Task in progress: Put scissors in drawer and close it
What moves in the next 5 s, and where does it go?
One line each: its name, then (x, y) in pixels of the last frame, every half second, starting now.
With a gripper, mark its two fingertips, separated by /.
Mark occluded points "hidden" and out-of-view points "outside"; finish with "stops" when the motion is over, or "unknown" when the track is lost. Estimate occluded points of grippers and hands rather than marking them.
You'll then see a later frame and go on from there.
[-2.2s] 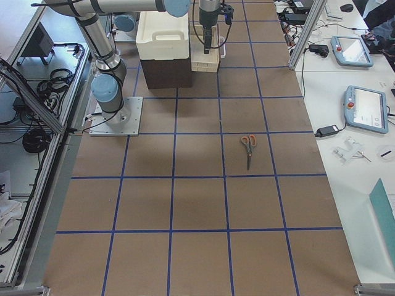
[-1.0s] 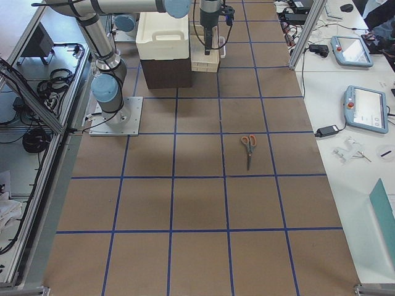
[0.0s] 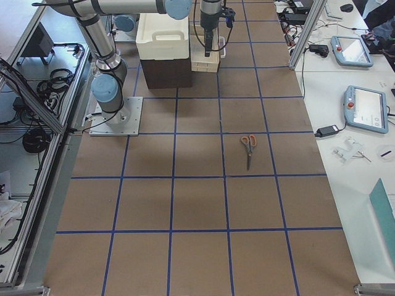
left gripper: (207, 57)/(207, 43) (217, 70)/(211, 57) (226, 84)/(215, 72) (236, 97)/(218, 86) (243, 116)/(224, 108) (250, 130)/(229, 125) (255, 139)/(234, 137) (257, 143)/(236, 142) (258, 147)/(238, 146) (257, 150)/(241, 149) (254, 151)/(245, 151)

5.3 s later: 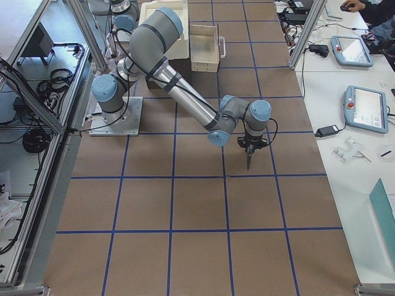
orange-handled scissors: (249, 147) (248, 131) (247, 115) (246, 98) (234, 72) (222, 46) (215, 41) (210, 41) (205, 41) (205, 43) (205, 46)
left gripper: (252, 152)/(247, 152) (251, 134)/(245, 134) (250, 117)/(244, 117) (249, 100)/(243, 99) (237, 74)/(231, 73) (225, 48)/(219, 48) (218, 43)/(212, 42) (213, 43)/(207, 42) (209, 43)/(202, 42) (209, 45)/(202, 44) (212, 42)/(201, 41)

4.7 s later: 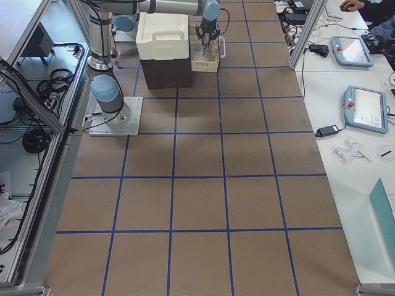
left gripper: (209, 46)/(202, 45) (213, 40)/(200, 39) (221, 38)/(209, 32) (224, 41)/(215, 31) (222, 47)/(217, 35) (220, 52)/(219, 39) stops

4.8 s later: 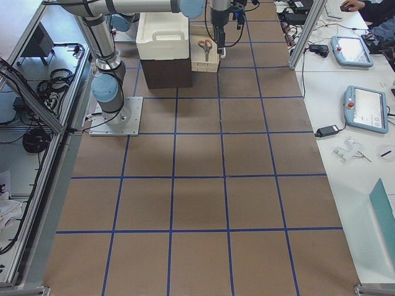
orange-handled scissors: (206, 48) (206, 48) (206, 48) (206, 48) (204, 48) (203, 47) (200, 47) (195, 46) (191, 46) (189, 46) hidden
wooden drawer with white handle: (206, 48) (206, 48) (206, 48) (206, 48) (205, 48) (203, 48) (201, 47) (195, 47) (192, 47) (188, 47) (184, 47)
right gripper: (239, 30)/(234, 20) (237, 42)/(231, 33) (234, 45)/(228, 35) (229, 46)/(225, 36) (226, 45)/(222, 36) (224, 45)/(220, 36) (221, 45)/(218, 36) (216, 44)/(212, 36) (212, 43)/(208, 34) (208, 42)/(204, 32) (204, 41)/(199, 28)

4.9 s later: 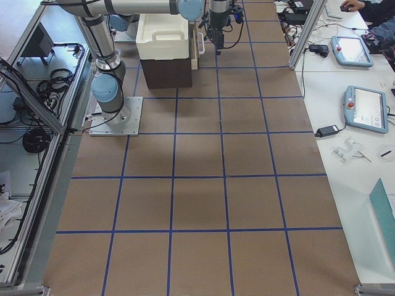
left gripper: (218, 55)/(218, 41) (219, 54)/(218, 40) (219, 52)/(218, 38) (218, 49)/(217, 36) (218, 50)/(217, 36) (217, 50)/(216, 37) (217, 51)/(215, 37) (213, 52)/(212, 38) (211, 53)/(210, 39) stops

